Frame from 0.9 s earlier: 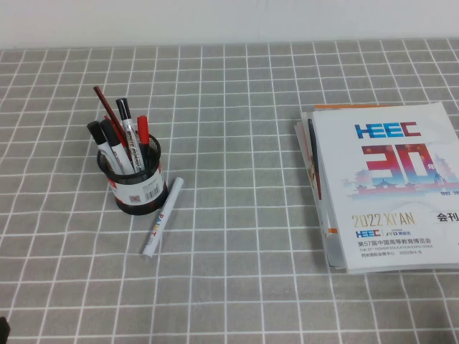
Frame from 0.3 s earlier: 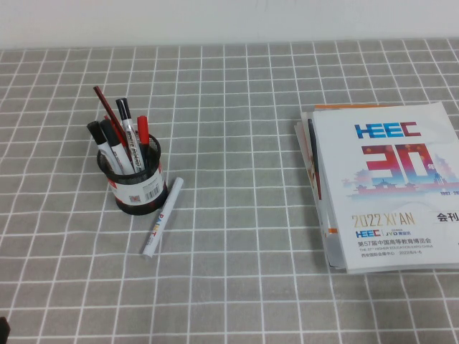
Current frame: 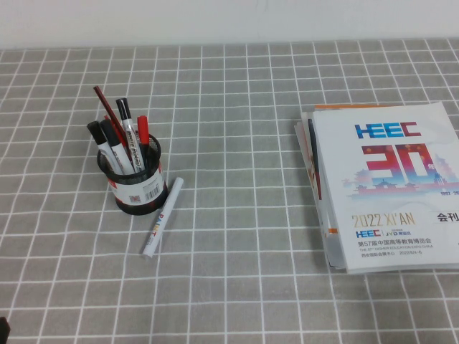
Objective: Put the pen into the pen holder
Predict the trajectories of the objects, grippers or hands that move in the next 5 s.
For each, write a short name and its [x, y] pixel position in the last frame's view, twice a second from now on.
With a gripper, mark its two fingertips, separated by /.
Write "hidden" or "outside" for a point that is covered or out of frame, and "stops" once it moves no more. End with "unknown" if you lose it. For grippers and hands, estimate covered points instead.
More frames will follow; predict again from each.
robot's right gripper: outside outside [441, 242]/[441, 242] [351, 237]/[351, 237] [194, 206]/[194, 206] [138, 230]/[138, 230] [178, 217]/[178, 217] [158, 205]/[158, 205] [160, 222]/[160, 222] [153, 218]/[173, 221] [157, 226]/[171, 228]

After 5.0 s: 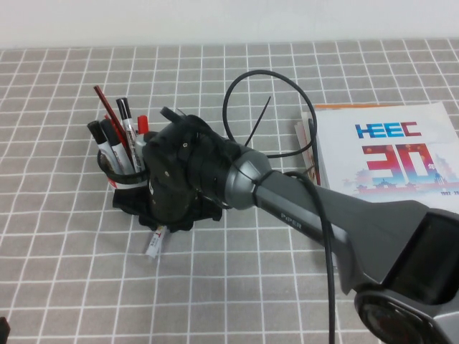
white paint marker pen: [165, 219] [188, 203] [208, 181] [142, 140] [111, 93] [119, 117] [127, 140] stops
robot's right gripper: [157, 226]/[171, 228] [181, 207]/[188, 207] [214, 187]/[222, 186] [155, 162]/[161, 157] [117, 116]/[124, 111] [115, 114]/[122, 111] [107, 127]/[127, 117] [183, 128]/[183, 127] [352, 181]/[352, 181] outside outside

